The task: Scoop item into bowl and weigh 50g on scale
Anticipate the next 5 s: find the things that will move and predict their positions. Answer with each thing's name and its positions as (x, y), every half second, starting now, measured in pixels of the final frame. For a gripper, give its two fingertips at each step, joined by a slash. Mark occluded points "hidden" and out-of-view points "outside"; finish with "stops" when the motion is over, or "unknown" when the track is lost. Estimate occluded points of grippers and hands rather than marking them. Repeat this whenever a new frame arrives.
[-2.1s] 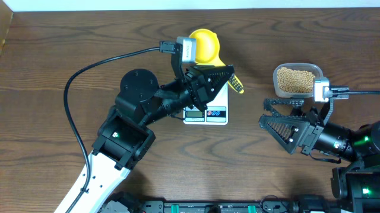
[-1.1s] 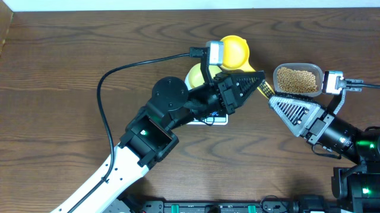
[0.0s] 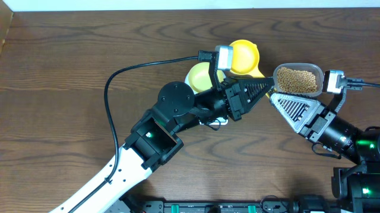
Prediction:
yellow measuring scoop: (252, 66) (253, 67) (253, 65) (256, 63) (253, 71) (250, 79) (245, 84) (240, 86) (241, 86) (243, 86) (244, 87)
robot's left gripper: (272, 81)/(272, 81) (273, 82)/(273, 82) (270, 82)/(276, 84) (264, 81)/(282, 89) (220, 75)/(245, 72) (219, 74)/(239, 71) (221, 75)/(235, 73) (225, 75)/(231, 74) (227, 74)/(228, 74) (230, 76)/(231, 76) (230, 77)/(231, 76)
robot's right gripper: (273, 96)/(272, 95) (272, 96)/(272, 96) (272, 96)/(272, 96) (276, 89)/(276, 89) (276, 94)/(276, 94) (268, 103)/(268, 103) (261, 105)/(261, 105) (258, 107)/(258, 107) (257, 108)/(258, 107) (257, 105)/(260, 102) (257, 100)/(258, 98)

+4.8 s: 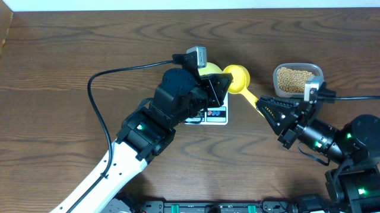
yellow measuring scoop: (244, 88) (245, 86) (245, 85) (245, 85) (246, 84) (246, 83) (252, 78) (270, 69) (282, 63) (283, 52) (295, 51)
robot's left gripper: (230, 77)/(231, 77) (231, 75)/(232, 75) (231, 74)/(232, 74) (231, 74)/(232, 74) (232, 73)/(233, 73) (232, 73)/(233, 73) (222, 76)/(241, 72) (217, 84)/(239, 82) (202, 106)/(203, 107) (160, 98)/(193, 100) (151, 111)/(184, 114)
robot's right gripper: (258, 101)/(260, 100) (257, 99)/(258, 98) (257, 99)/(257, 98) (256, 100)/(257, 99) (256, 99)/(257, 99) (256, 98)/(256, 98) (260, 94)/(260, 94) (277, 86)/(277, 86) (291, 80)/(291, 80) (288, 59)/(288, 59) (283, 59)/(283, 59)

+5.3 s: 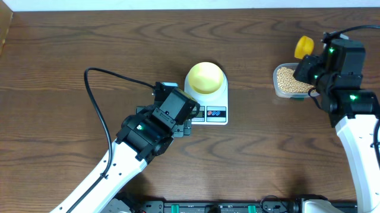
yellow measuring scoop: (305, 51) (304, 54) (302, 56) (309, 55) (324, 53) (338, 52) (327, 55) (305, 62) (304, 60) (305, 57) (305, 57)
robot's left gripper: (150, 114)/(182, 116) (155, 107)/(188, 107) (159, 106)/(191, 107) (130, 100)/(163, 98) (131, 104)/(163, 102) (132, 102)/(164, 101) (150, 88)/(182, 84) (192, 102)/(193, 102) (203, 110)/(204, 110) (209, 111)/(210, 111) (211, 111)/(211, 111)
robot's right gripper: (304, 60)/(304, 60) (307, 59)/(307, 59) (298, 64)/(298, 64) (310, 71)/(310, 71) (322, 70)/(322, 70) (338, 63)/(338, 63) (332, 54)/(332, 54) (308, 72)/(308, 72) (309, 66)/(309, 66) stops

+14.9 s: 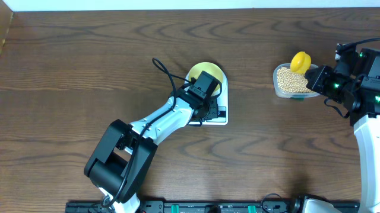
yellow measuring scoop: (303, 66) (303, 66) (303, 66) (303, 67) (303, 68) (303, 67) (304, 68) (307, 54) (312, 50) stops
robot's left gripper: (209, 112)/(210, 112) (209, 113)/(210, 113) (208, 116)/(209, 115) (212, 111)/(213, 111) (171, 109)/(183, 106) (131, 114)/(159, 106) stops
robot's right gripper: (307, 73)/(307, 73) (307, 73)/(307, 73) (307, 73)/(307, 73) (307, 73)/(307, 73) (307, 75)/(307, 75) (308, 73)/(308, 73) (308, 70)/(308, 70) (311, 60)/(311, 60) (316, 57)/(316, 57) stops

